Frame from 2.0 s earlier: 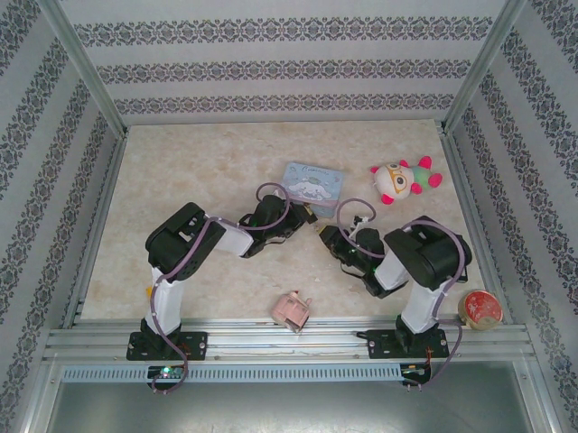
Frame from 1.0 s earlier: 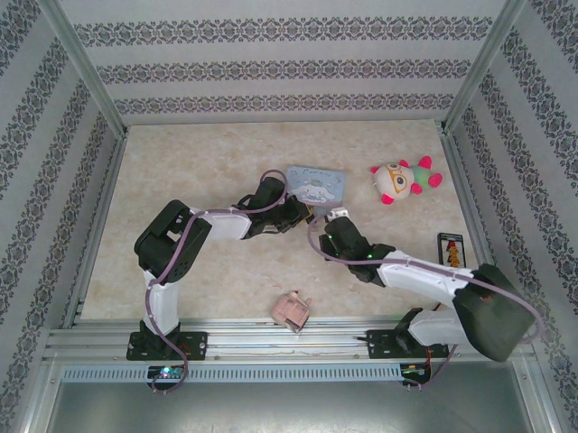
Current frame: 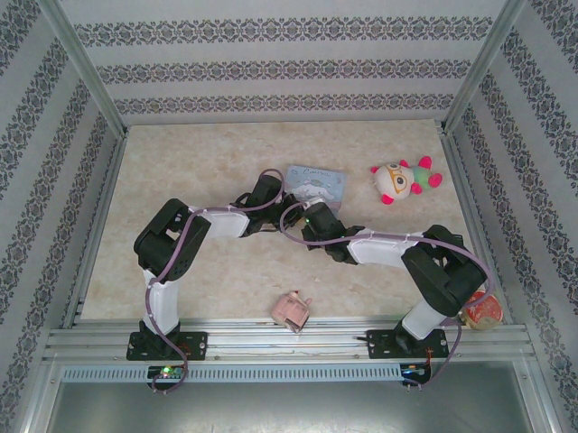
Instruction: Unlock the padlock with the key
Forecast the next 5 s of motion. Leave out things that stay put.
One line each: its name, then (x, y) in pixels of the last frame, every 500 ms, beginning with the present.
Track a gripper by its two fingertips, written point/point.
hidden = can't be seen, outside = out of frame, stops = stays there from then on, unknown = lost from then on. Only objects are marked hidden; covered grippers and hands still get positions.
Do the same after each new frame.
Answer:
robot's left gripper: (307, 215)/(307, 214) (305, 214)/(308, 211) (302, 218)/(311, 208) (281, 209)/(297, 192) (263, 192)/(283, 181) (240, 170)/(265, 165) (239, 177)/(261, 168) (251, 172)/(275, 168) (259, 173)/(285, 173) (259, 183)/(286, 186) (269, 186)/(298, 192)
robot's right gripper: (312, 228)/(315, 227) (313, 224)/(314, 224) (318, 225)/(318, 225) (317, 226)/(318, 226) (316, 224)/(321, 225) (317, 218)/(326, 220) (311, 218)/(323, 221) (309, 213)/(321, 215) (312, 212)/(316, 213) (314, 214)/(319, 215) (316, 217)/(320, 218)

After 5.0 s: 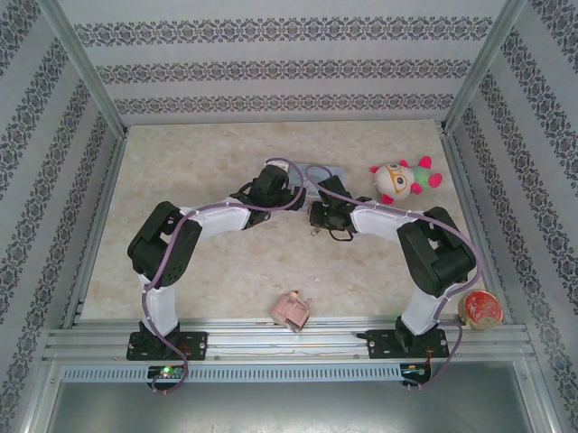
light blue cartoon tin box: (315, 188) (314, 188) (311, 190) (304, 188) (300, 187) (298, 187) (294, 186) (294, 185) (296, 186) stops
small black padlock: (313, 216) (315, 217) (320, 217) (318, 214) (317, 210) (321, 209) (331, 219) (333, 228) (327, 228) (323, 232) (319, 236)
small silver key with ring: (314, 231) (315, 232) (322, 234) (317, 227) (315, 221) (318, 218) (331, 229) (334, 239) (329, 239) (325, 242) (324, 245)
robot's left gripper: (269, 186)/(298, 192) (267, 190)/(296, 196) (269, 199)/(298, 205) (268, 200)/(298, 205) (268, 201)/(297, 205) (270, 202)/(292, 204) (252, 194)/(276, 191) (258, 176)/(281, 172) (266, 172)/(285, 165) (265, 172)/(287, 164) (236, 169)/(259, 159)
robot's right gripper: (316, 217)/(320, 218) (317, 219)/(321, 220) (322, 219)/(326, 220) (318, 212)/(322, 214) (317, 205)/(321, 208) (323, 206)/(326, 208) (333, 219)/(338, 221) (332, 226)/(336, 227) (326, 228)/(330, 229) (320, 231)/(324, 232) (316, 234)/(325, 236)

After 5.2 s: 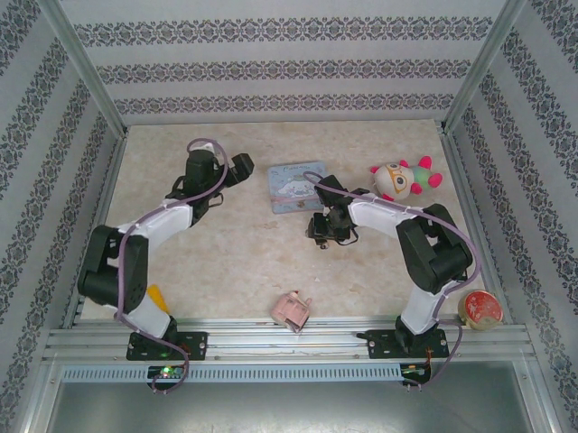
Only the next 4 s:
robot's left gripper: (224, 171)/(248, 161) (181, 171)/(211, 161) (166, 206)/(198, 198) (159, 208)/(192, 203) (176, 212)/(207, 214) (174, 197)/(204, 199) stops
robot's right gripper: (314, 235)/(328, 237) (318, 209)/(348, 214) (360, 196)/(393, 202) (387, 202)/(420, 212) (388, 207)/(422, 212) (388, 212)/(422, 216) (381, 206)/(414, 208) (376, 191)/(407, 192) (371, 194)/(401, 193)

